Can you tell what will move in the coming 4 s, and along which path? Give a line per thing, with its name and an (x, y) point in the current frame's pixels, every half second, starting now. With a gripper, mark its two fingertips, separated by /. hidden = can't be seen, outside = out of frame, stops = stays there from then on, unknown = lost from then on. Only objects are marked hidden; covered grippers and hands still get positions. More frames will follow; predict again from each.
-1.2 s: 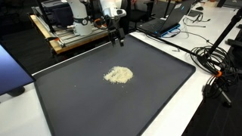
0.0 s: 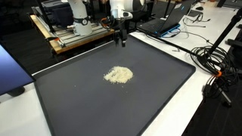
gripper: (124, 47)/(118, 47) (121, 48)/(118, 47) (121, 47)/(119, 46) (120, 48)/(120, 46) (122, 50)/(123, 47) (121, 51)/(123, 46) (119, 49)/(123, 44) (119, 50)/(123, 45) (117, 50)/(121, 46)

